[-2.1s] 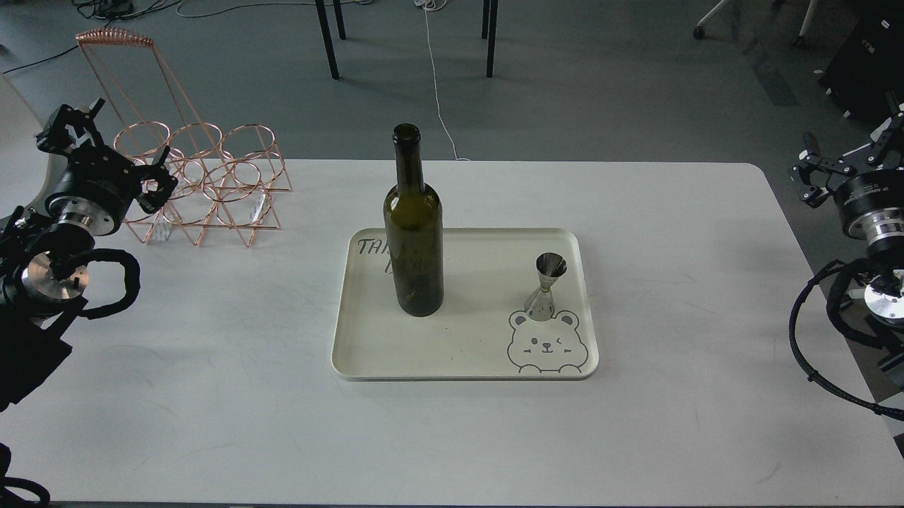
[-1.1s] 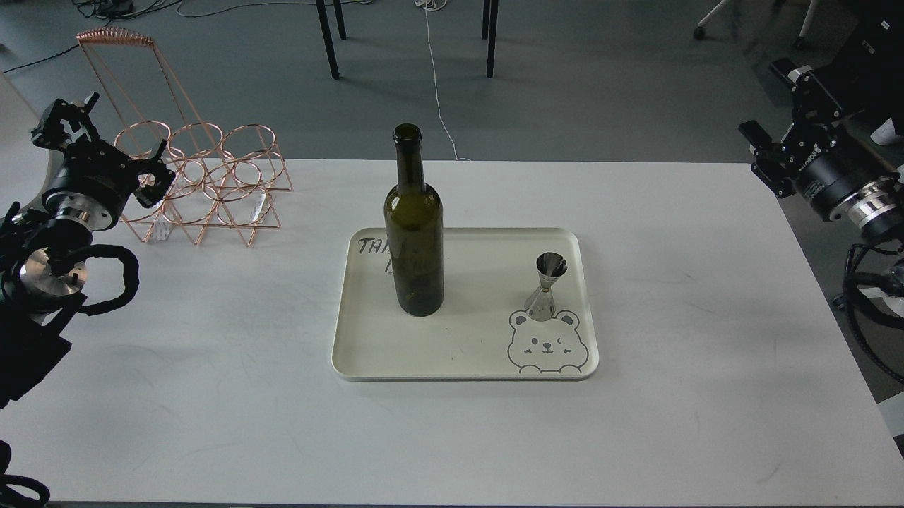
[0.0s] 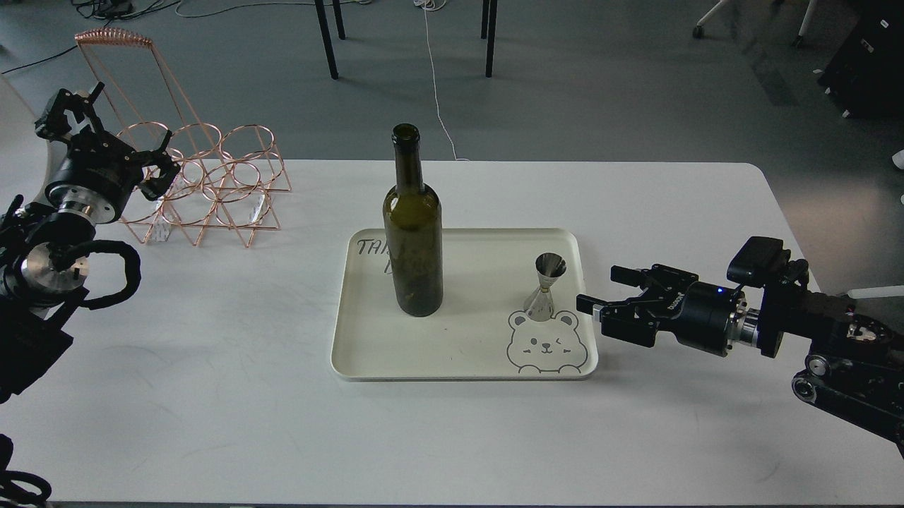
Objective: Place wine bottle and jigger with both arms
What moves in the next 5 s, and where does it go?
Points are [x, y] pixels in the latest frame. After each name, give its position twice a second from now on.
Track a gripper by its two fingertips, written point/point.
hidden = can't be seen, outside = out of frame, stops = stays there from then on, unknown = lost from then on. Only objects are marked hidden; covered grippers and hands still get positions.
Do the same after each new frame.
steel jigger: [545, 286] [545, 286] [548, 281] [568, 258] [664, 217] [730, 261] [720, 268] [710, 274] stops
robot's left gripper: [97, 87]/[162, 128] [99, 89]/[163, 131] [99, 87]/[163, 128] [97, 85]/[162, 127] [99, 77]/[164, 119] [99, 71]/[165, 114] [97, 66]/[163, 110] [96, 60]/[163, 104] [73, 32]/[144, 83] outside/[164, 54] [335, 97]/[299, 99]
robot's right gripper: [576, 303]/[606, 278] [535, 289]/[556, 272] [538, 278]/[541, 276] [544, 255]/[546, 254] [658, 205]/[661, 204] [718, 259]/[722, 258] [706, 262]/[719, 259] [691, 276]/[728, 268] [762, 255]/[806, 252] [808, 45]/[828, 77] outside/[814, 33]

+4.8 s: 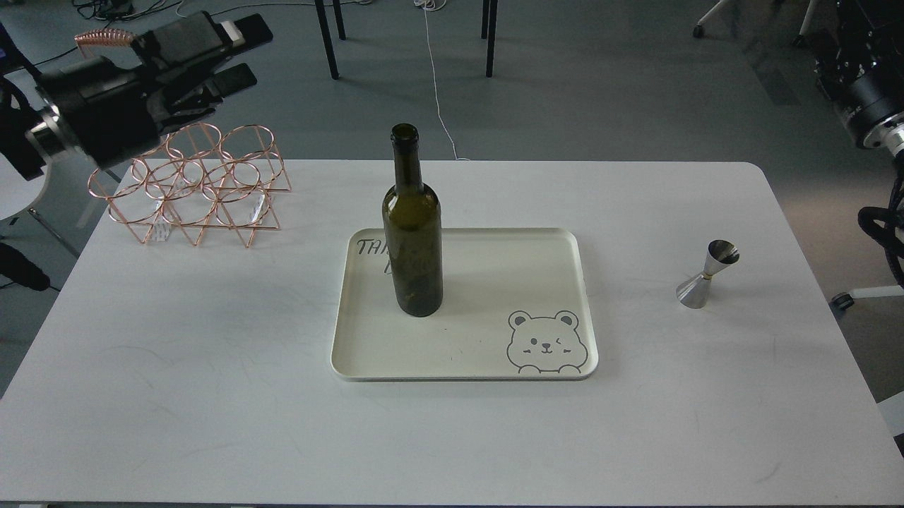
dark green wine bottle: [414, 233] [414, 233] [416, 233] [409, 211] [301, 128] [206, 78] [198, 89] [199, 101] [212, 128] [219, 157] [222, 157]
robot's left gripper: [283, 38]/[264, 75] [420, 177]/[378, 142] [449, 179]/[426, 157] [433, 157]/[426, 152] [300, 10]/[293, 7] outside outside [174, 2]/[166, 0] [195, 39]/[186, 37] [207, 79]/[167, 72] [183, 29]/[135, 40]
robot's right gripper: outside/[811, 30] outside/[832, 22] stops

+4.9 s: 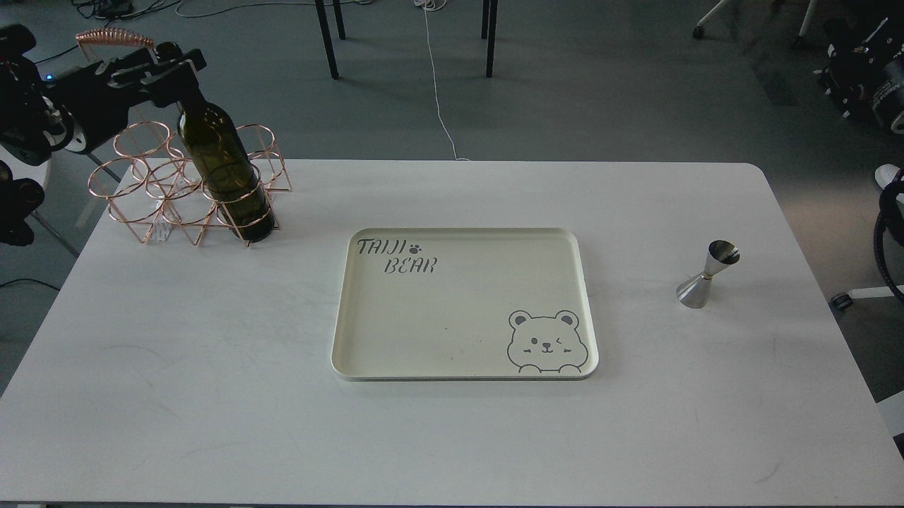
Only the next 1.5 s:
robot's left gripper: [201, 55]/[150, 56] outside/[39, 4] outside/[23, 52] outside/[69, 121]
robot's right gripper: outside/[834, 17] outside/[842, 18] outside/[893, 63] outside/[851, 93]

